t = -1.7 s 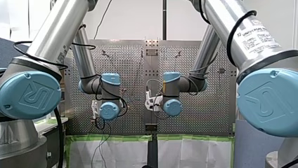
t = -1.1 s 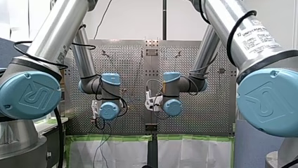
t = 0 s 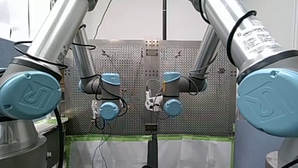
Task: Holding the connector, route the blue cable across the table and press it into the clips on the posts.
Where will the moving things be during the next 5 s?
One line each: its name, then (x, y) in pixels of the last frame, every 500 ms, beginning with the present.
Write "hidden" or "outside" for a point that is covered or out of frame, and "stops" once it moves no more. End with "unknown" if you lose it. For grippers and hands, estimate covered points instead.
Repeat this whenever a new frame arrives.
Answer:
robot's left gripper: (121, 101) (121, 101) (121, 101) (121, 101) (121, 101) (122, 101) (122, 101) (120, 107) (120, 107) (119, 101) (115, 88)
robot's right gripper: (159, 100) (159, 100) (159, 100) (159, 100) (159, 100) (160, 104) (161, 116) (161, 116) (161, 116) (157, 102) (148, 83)

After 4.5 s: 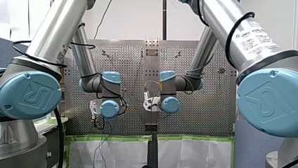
blue cable with connector: (100, 142) (98, 140) (95, 138) (93, 135) (93, 132) (93, 131) (94, 129) (93, 129) stops
robot's left gripper: (119, 101) (115, 88) (107, 78) (106, 68) (100, 60) (104, 58) (100, 57) (101, 58) (100, 56) (98, 54) (95, 52)
robot's right gripper: (157, 102) (148, 83) (141, 71) (133, 73) (131, 67) (129, 63) (128, 61) (127, 52) (127, 60) (123, 56) (121, 55)

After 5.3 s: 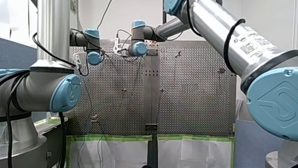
robot's left gripper: (95, 53) (95, 53) (96, 54) (97, 55) (93, 63) (95, 58) (95, 60) (96, 55) (101, 54) (105, 50) (110, 48)
robot's right gripper: (122, 54) (123, 55) (126, 54) (129, 54) (128, 55) (128, 55) (128, 55) (130, 56) stops

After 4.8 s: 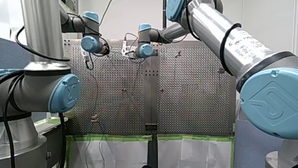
blue cable with connector: (95, 123) (94, 123) (95, 122) (95, 122) (95, 122) (94, 122) (93, 123) (94, 121) (95, 119) (95, 116) (95, 112)
robot's left gripper: (108, 48) (111, 48) (110, 48) (113, 51) (113, 52) (112, 54) (110, 60) (111, 71) (112, 82) (111, 94) (115, 93)
robot's right gripper: (130, 56) (130, 56) (131, 56) (131, 57) (131, 57) (130, 57) (131, 68) (132, 77) (134, 83) (134, 89) (135, 94)

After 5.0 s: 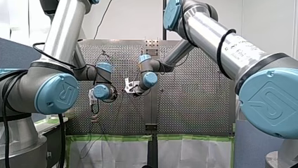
robot's left gripper: (115, 94) (117, 91) (118, 93) (116, 89) (114, 86) (112, 89) (112, 92) (114, 86) (121, 83) (126, 86) (129, 85)
robot's right gripper: (135, 94) (134, 92) (137, 92) (140, 91) (143, 89) (145, 89) (145, 89) (147, 89) (149, 90) (150, 90) (152, 92)

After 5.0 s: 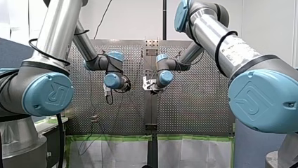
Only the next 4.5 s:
blue cable with connector: (95, 107) (95, 106) (95, 105) (95, 105) (95, 104) (95, 103) (95, 101) (95, 98) (94, 94) (92, 92)
robot's left gripper: (130, 85) (132, 88) (135, 88) (135, 93) (135, 93) (133, 89) (133, 84) (134, 72) (132, 57) (133, 50)
robot's right gripper: (152, 92) (152, 92) (151, 92) (152, 92) (152, 91) (151, 79) (154, 73) (155, 68) (156, 53) (158, 51)

